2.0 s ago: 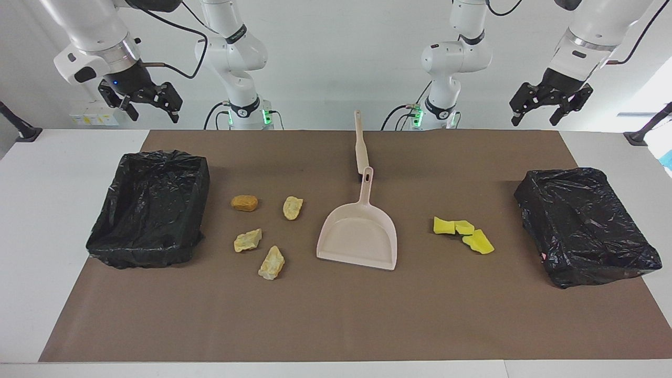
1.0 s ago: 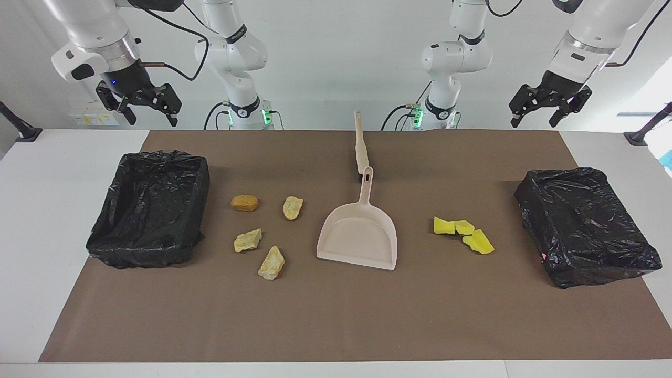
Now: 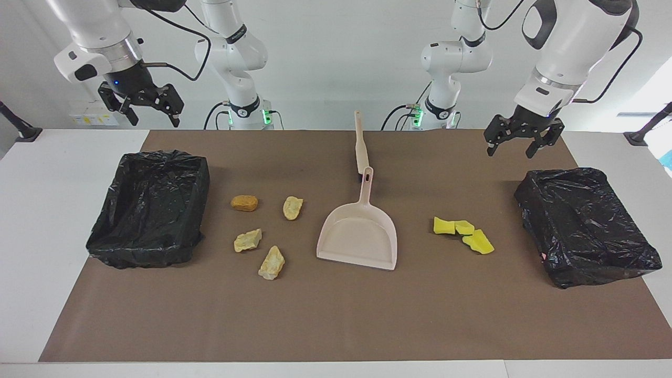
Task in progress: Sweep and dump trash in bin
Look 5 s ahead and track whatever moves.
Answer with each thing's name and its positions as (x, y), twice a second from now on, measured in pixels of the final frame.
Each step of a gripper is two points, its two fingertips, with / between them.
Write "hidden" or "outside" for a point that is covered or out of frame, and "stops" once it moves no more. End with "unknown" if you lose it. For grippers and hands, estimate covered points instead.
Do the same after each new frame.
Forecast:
beige hand brush: (361, 148) (361, 148) (361, 148) (361, 148) (361, 148) (361, 148) (361, 148) (361, 148) (361, 148) (366, 149) (375, 150)
robot's left gripper: (492, 153)/(528, 155) (485, 160)/(520, 162) (471, 171)/(506, 173) (451, 175)/(485, 178) (415, 150)/(445, 152) (374, 122)/(401, 124) (356, 132)/(381, 134) (350, 132)/(374, 133) (350, 129)/(372, 130) (356, 130)/(363, 130) (378, 124)/(385, 123)
robot's right gripper: (137, 123)/(175, 125) (138, 124)/(176, 126) (157, 142)/(195, 142) (215, 161)/(250, 162) (247, 167)/(281, 169) (257, 171)/(290, 172) (271, 175)/(303, 175) (271, 175)/(303, 175) (271, 175)/(303, 176) (271, 175)/(303, 176) (281, 173)/(312, 173)

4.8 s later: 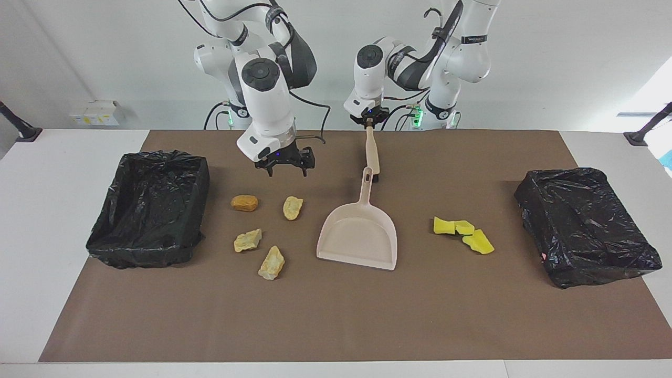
pale pink dustpan: (358, 229) (358, 229) (358, 229) (358, 229) (358, 229) (356, 227) (343, 229) (334, 227) (332, 221) (338, 222) (349, 225)
beige hand brush: (372, 150) (380, 149) (426, 152) (498, 206) (507, 219) (511, 227) (518, 229) (496, 221) (469, 214) (441, 207) (411, 200)
small yellow sponge piece: (444, 226) (444, 226) (444, 226) (444, 226) (444, 226) (444, 226) (444, 226) (444, 226) (430, 222) (406, 216) (376, 213)
small yellow sponge piece: (464, 227) (464, 227) (464, 227) (464, 227) (464, 227) (464, 227) (464, 227) (464, 227) (448, 219) (423, 211) (392, 207)
large yellow sponge piece: (479, 242) (479, 242) (479, 242) (479, 242) (479, 242) (479, 242) (479, 242) (478, 242) (459, 236) (432, 228) (400, 224)
robot's left gripper: (366, 127)/(372, 127) (411, 122)/(418, 121) (479, 149)/(488, 149) (500, 190)/(509, 190) (502, 191)/(511, 191) (502, 192)/(511, 192) (500, 200)/(508, 199) (474, 192)/(481, 191) (435, 183)/(443, 182) (403, 174)/(410, 174) (376, 169)/(383, 169)
robot's right gripper: (273, 174)/(304, 175) (290, 174)/(321, 175) (337, 181)/(367, 185) (351, 189)/(379, 195) (358, 194)/(370, 196) (354, 188)/(363, 189) (310, 195)/(319, 192) (294, 203)/(300, 196) (300, 211)/(302, 203) (309, 221)/(310, 212) (321, 219)/(322, 211)

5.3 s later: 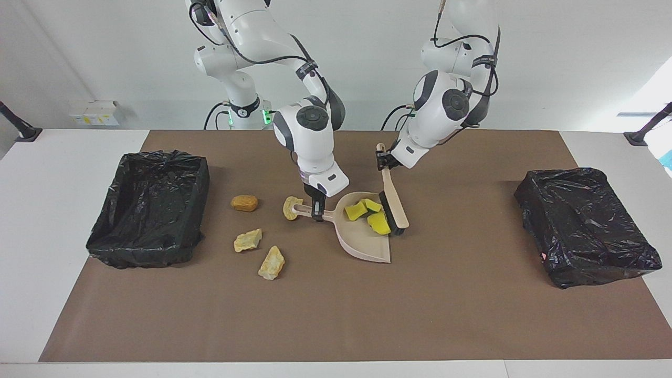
pale pink dustpan: (358, 225) (362, 223) (359, 222) (357, 218) (357, 215) (358, 214) (356, 216) (340, 216) (279, 212) (240, 208) (154, 192)
beige hand brush: (392, 195) (416, 193) (423, 201) (436, 216) (424, 217) (404, 206) (409, 196) (417, 185) (381, 166) (363, 167) (358, 167)
small yellow sponge piece: (355, 211) (366, 210) (363, 210) (360, 205) (360, 202) (361, 202) (359, 203) (345, 202) (288, 196) (248, 192) (163, 178)
small yellow sponge piece: (372, 206) (382, 208) (379, 207) (375, 202) (375, 199) (376, 199) (374, 200) (360, 200) (305, 195) (266, 191) (183, 176)
large yellow sponge piece: (379, 223) (396, 242) (395, 241) (392, 235) (391, 233) (382, 227) (373, 224) (356, 224) (296, 221) (255, 217) (169, 202)
robot's left gripper: (379, 169)/(386, 169) (402, 164)/(409, 164) (414, 178)/(421, 178) (431, 189)/(438, 188) (415, 190)/(422, 190) (395, 177)/(402, 178) (404, 165)/(411, 166) (418, 141)/(425, 141) (372, 138)/(379, 138) (347, 142)/(354, 142) (347, 145)/(360, 145)
robot's right gripper: (320, 221)/(321, 213) (324, 220)/(325, 212) (321, 221)/(322, 212) (319, 216)/(319, 208) (319, 215)/(320, 206) (321, 212)/(322, 204) (318, 213)/(319, 205) (296, 208)/(298, 199) (236, 206)/(239, 197) (169, 200)/(173, 191) (103, 184)/(108, 175)

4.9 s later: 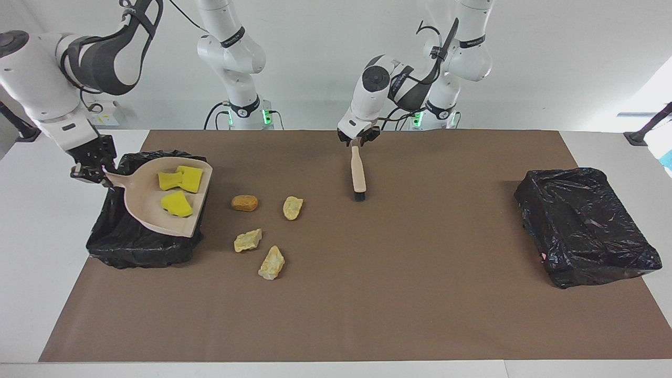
pale pink dustpan: (162, 194) (121, 182) (107, 177) (105, 178) (94, 169) (92, 166) (137, 178) (187, 197) (236, 217) (282, 231) (329, 251)
small yellow sponge piece: (170, 181) (133, 168) (122, 166) (131, 175) (143, 181) (139, 187) hidden hidden (139, 188) stops
small yellow sponge piece: (190, 177) (153, 169) (142, 167) (150, 177) (161, 189) (160, 189) hidden hidden (160, 189) stops
large yellow sponge piece: (176, 204) (136, 193) (123, 191) (125, 195) (122, 197) (126, 215) stops
robot's left gripper: (348, 145)/(359, 145) (360, 160)/(386, 158) (441, 187)/(468, 186) (490, 155)/(522, 156) (504, 123)/(539, 125) (511, 128)/(546, 129) (517, 127)/(552, 127) stops
robot's right gripper: (112, 187)/(117, 178) (59, 163)/(65, 154) (55, 160)/(62, 151) (49, 151)/(56, 141) (44, 144)/(49, 134) (42, 138)/(47, 128) (84, 147)/(92, 138) (151, 156)/(163, 151) (223, 174)/(235, 171) (294, 194)/(305, 194) (340, 214)/(350, 214)

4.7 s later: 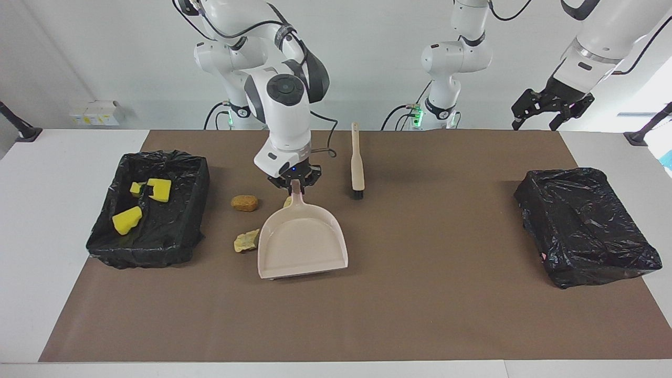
pale pink dustpan: (301, 237) (350, 262) (358, 266) stops
robot's right gripper: (315, 201)/(326, 200) (353, 224)/(363, 225) (342, 224)/(369, 226) (338, 203)/(372, 205) (329, 164)/(362, 166) (330, 146)/(361, 147) (327, 141)/(357, 142) (336, 142)/(363, 143) (340, 137)/(366, 138) (345, 139)/(368, 141) (348, 142)/(364, 144)

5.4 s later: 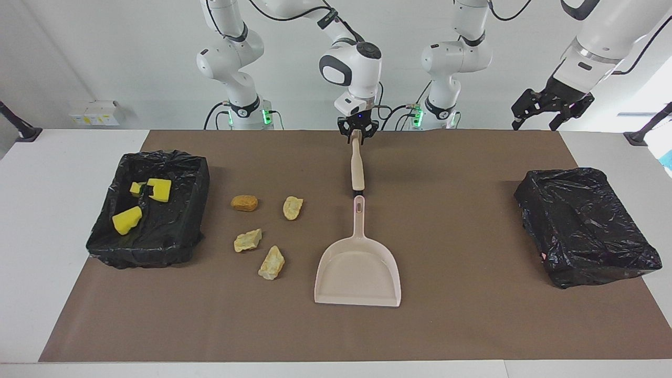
beige hand brush: (357, 165) (353, 164) (353, 164) (329, 165) (297, 167) (246, 172) (210, 181) (203, 190) (212, 204) (223, 222) (227, 231)
robot's right gripper: (349, 143)/(362, 144) (352, 144)/(359, 145) (351, 141)/(358, 143) (331, 139)/(338, 141) (300, 137)/(308, 138) (244, 139)/(253, 138) (195, 148)/(204, 148) (197, 159)/(206, 159) (206, 177)/(215, 176) (216, 194)/(224, 193) (224, 204)/(232, 202)

